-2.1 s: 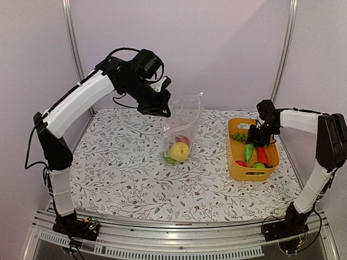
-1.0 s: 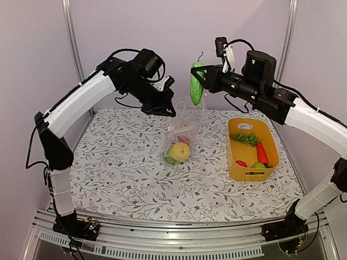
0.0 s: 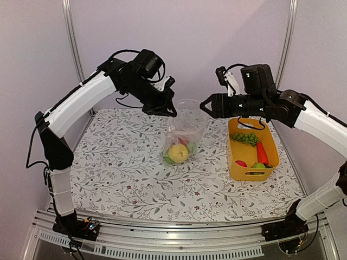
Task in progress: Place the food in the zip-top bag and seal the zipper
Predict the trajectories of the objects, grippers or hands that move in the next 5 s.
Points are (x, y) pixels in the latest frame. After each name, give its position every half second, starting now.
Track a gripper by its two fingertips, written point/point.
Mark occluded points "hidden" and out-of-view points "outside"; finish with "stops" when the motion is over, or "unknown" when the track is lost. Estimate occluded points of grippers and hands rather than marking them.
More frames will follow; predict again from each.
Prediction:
green pear: (259, 168) (259, 168) (259, 168) (259, 168) (259, 169) (260, 163) (254, 126) (243, 114) (214, 100) (185, 128) (181, 146)
orange carrot with green leaves: (262, 157) (262, 157) (262, 157) (262, 157) (263, 158) (263, 157) (259, 141) (247, 154) stops
robot's right gripper: (200, 107)/(212, 106) (204, 116)/(217, 117) (247, 125)/(257, 126) (246, 159)/(260, 159) (250, 172)/(266, 171) (253, 179)/(264, 179) (244, 122)/(255, 124) (234, 115)/(245, 118) (201, 100)/(210, 103) (181, 108)/(201, 110) (230, 95)/(249, 99)

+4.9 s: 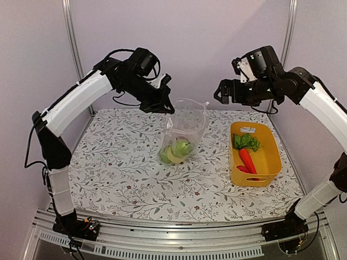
clear zip-top bag: (183, 131) (171, 125) (169, 118) (164, 128) (176, 129) (181, 132) (181, 132) (171, 133) (170, 132) (171, 134) (172, 135)
green cucumber: (183, 150) (174, 143) (168, 135) (163, 143) (177, 147) (184, 150) (184, 150) (174, 148) (173, 146) (175, 147) (176, 148)
green pear: (182, 147) (176, 139) (172, 133) (166, 142) (182, 143) (189, 145) (189, 145) (178, 144) (178, 142) (178, 143) (179, 145)
orange carrot with green leaves: (246, 154) (246, 154) (246, 154) (246, 155) (249, 130) (243, 83) (208, 69) (181, 111) (176, 127) (177, 130) (179, 131)
round yellow fruit: (176, 154) (172, 148) (163, 140) (158, 148) (174, 154) (182, 157) (182, 157) (169, 154) (168, 154) (169, 157) (169, 157)
round green fruit: (166, 155) (162, 153) (151, 144) (144, 149) (158, 158) (167, 162) (168, 162) (152, 158) (152, 160) stops
dark red fruit: (180, 144) hidden (159, 131) (155, 139) (167, 145) (175, 149) (175, 149) (162, 146) stops
robot's left gripper: (173, 112)/(173, 112) (156, 108)/(156, 108) (162, 96)/(162, 96) (159, 108)/(159, 108) (168, 102)/(168, 102) (170, 108)/(170, 108) (170, 107)/(170, 107) (167, 104)/(167, 104) (167, 104)/(167, 104) (168, 107)/(168, 107) (168, 110)/(168, 110)
robot's right gripper: (217, 96)/(239, 98) (250, 125)/(262, 127) (241, 151)/(252, 150) (239, 153)/(247, 152) (245, 132)/(251, 132) (240, 70)/(244, 72) (201, 58)/(205, 59) (177, 82)/(191, 81) (200, 82)/(212, 78) (227, 109)/(238, 110) (240, 158)/(254, 162)

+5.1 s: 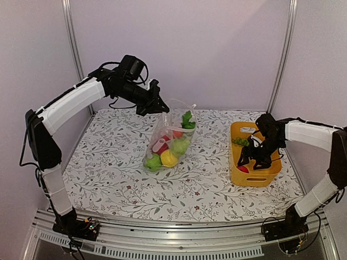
clear zip-top bag: (172, 135) (170, 134) (170, 134) (170, 134) (170, 134) (170, 135) (176, 135) (189, 139) (188, 139) (186, 140) (185, 140)
green cucumber: (176, 148) (175, 148) (175, 148) (175, 148) (175, 148) (175, 149) (182, 150) (197, 154) (196, 153) stops
green pear: (179, 146) (178, 145) (178, 145) (178, 145) (178, 145) (179, 147) (186, 147) (201, 151) (195, 152) (186, 154) (185, 154)
orange carrot with green leaves: (179, 132) (177, 131) (177, 131) (177, 131) (177, 131) (177, 131) (183, 132) (196, 138) (193, 136) (189, 135) (189, 134)
red apple: (242, 171) (247, 172) (248, 142) (220, 119) (184, 104) (172, 133) (176, 136) (182, 149) (175, 151) stops
round yellow fruit: (169, 158) (169, 158) (169, 158) (169, 158) (169, 158) (168, 157) (175, 159) (192, 165) (190, 165) stops
round green fruit: (152, 162) (152, 162) (152, 162) (152, 162) (152, 162) (151, 161) (159, 162) (176, 169) (173, 169) (171, 170) (171, 170)
dark red fruit: (162, 148) (161, 148) (161, 148) (161, 148) (161, 148) (160, 148) (167, 149) (183, 155) hidden hidden hidden
robot's left gripper: (168, 111)/(168, 111) (167, 109)/(167, 109) (166, 110)/(166, 110) (167, 110)/(167, 110) (167, 110)/(167, 110) (167, 110)/(167, 110) (180, 86)/(180, 86) (179, 111)/(179, 111) (173, 111)/(176, 110) (173, 113)/(173, 113) (174, 114)/(174, 114)
robot's right gripper: (239, 165)/(253, 168) (236, 171)/(247, 174) (241, 134)/(252, 137) (221, 93)/(230, 97) (173, 96)/(186, 99) (192, 99)/(208, 103) (206, 99)/(219, 103) (199, 118)/(209, 120) (205, 113)/(205, 113) (200, 107)/(212, 112) (244, 121)/(253, 125)

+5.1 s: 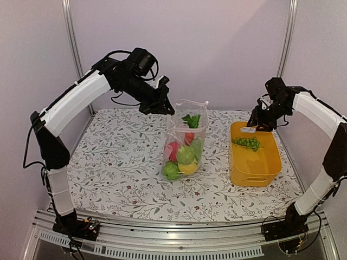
bunch of green grapes: (247, 143) (247, 143) (247, 143) (246, 142) (244, 141) (243, 142) (243, 141) (243, 140) (244, 140) (244, 140) (242, 136)
robot's right gripper: (248, 126)/(256, 129) (251, 140)/(259, 142) (251, 144)/(261, 145) (252, 143)/(258, 144) (249, 144)/(257, 145) (246, 147)/(254, 147) (250, 150)/(252, 150) (254, 134)/(254, 134) (246, 143)/(254, 142) (245, 143)/(251, 142) (250, 139)/(250, 139)

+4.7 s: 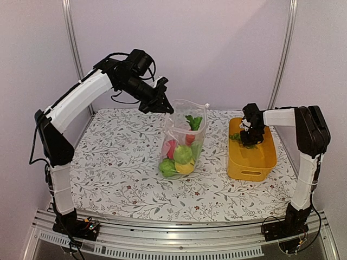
clear zip-top bag: (184, 139) (183, 139) (184, 139) (185, 138) (185, 139) (185, 140) (185, 140) (185, 139) (185, 141) (186, 143) (188, 146)
green cucumber: (194, 153) (194, 153) (194, 153) (194, 153) (195, 153) (195, 154) (195, 154) (195, 154) (196, 157) (199, 160) (199, 162)
orange carrot with green leaves: (190, 135) (190, 136) (191, 135) (192, 135) (192, 136) (194, 136) (194, 135) (194, 135) (197, 137) (200, 139) (202, 143)
red apple: (171, 149) (170, 149) (171, 149) (172, 149) (172, 149) (171, 148) (171, 148) (171, 148) (174, 146) (177, 144) (179, 147)
bunch of green grapes: (242, 139) (242, 134) (249, 112) (221, 91) (196, 107) (194, 133) (193, 144) (193, 145) (192, 147) (191, 151) (193, 153)
robot's left gripper: (172, 112)/(172, 112) (171, 114)/(171, 114) (172, 114)/(172, 114) (176, 111)/(176, 111) (177, 111)/(177, 111) (177, 111)/(177, 111) (178, 111)/(178, 111) (176, 112)/(176, 112) (184, 100)/(192, 103) (193, 128)/(202, 136) (201, 120)/(209, 128)
robot's right gripper: (248, 143)/(248, 143) (248, 133)/(248, 133) (250, 125)/(250, 125) (230, 92)/(230, 92) (199, 105)/(199, 105) (189, 112)/(195, 113) (208, 106)/(218, 107) (203, 113)/(214, 115) (203, 121)/(203, 121) (206, 117)/(206, 117) (204, 117)/(204, 117)

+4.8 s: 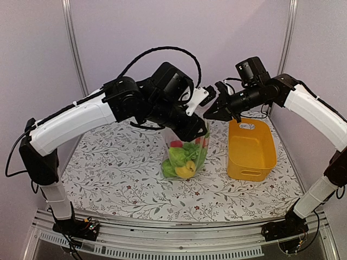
clear zip-top bag: (186, 143) (191, 152) (195, 158) (190, 153) (189, 151) (185, 149) (183, 149) (182, 150) (180, 148) (178, 145) (177, 145)
green cucumber: (199, 160) (199, 166) (199, 170) (198, 167) (198, 167) stops
green pear: (177, 156) (182, 165) (185, 171) (181, 167) (181, 165) (178, 165) (176, 165) (174, 163) (171, 160) (167, 157) (167, 156)
orange carrot with green leaves: (201, 139) (204, 149) (207, 156) (205, 151) (205, 150) (203, 150) (203, 151) (204, 151) (202, 150) (200, 148) (200, 148)
red apple: (177, 145) (183, 152) (186, 156) (181, 151) (181, 150) (179, 149) stops
bunch of green grapes: (191, 151) (197, 158) (200, 163) (196, 162) (196, 161) (193, 160) (192, 161) (191, 161) (187, 160) (184, 158) (184, 158)
round yellow fruit: (185, 168) (187, 174) (188, 178) (187, 176) (186, 175) (185, 175) (185, 175) (185, 175) (184, 174) stops
robot's left gripper: (197, 125)/(206, 133) (200, 128)/(208, 138) (198, 133)/(207, 142) (181, 129)/(189, 136) (179, 123)/(187, 129) (178, 117)/(185, 121) (193, 125)/(201, 132) (197, 134)/(204, 140) (195, 133)/(195, 133) (191, 129)/(191, 129) (191, 130)/(191, 130)
robot's right gripper: (204, 117)/(204, 117) (203, 115)/(204, 115) (204, 115)/(210, 120) (222, 132)/(231, 134) (215, 135)/(223, 131) (208, 133)/(210, 130) (209, 128)/(210, 126) (210, 128)/(211, 127) (209, 130)/(211, 127) (206, 128)/(208, 124) (202, 125)/(206, 120)

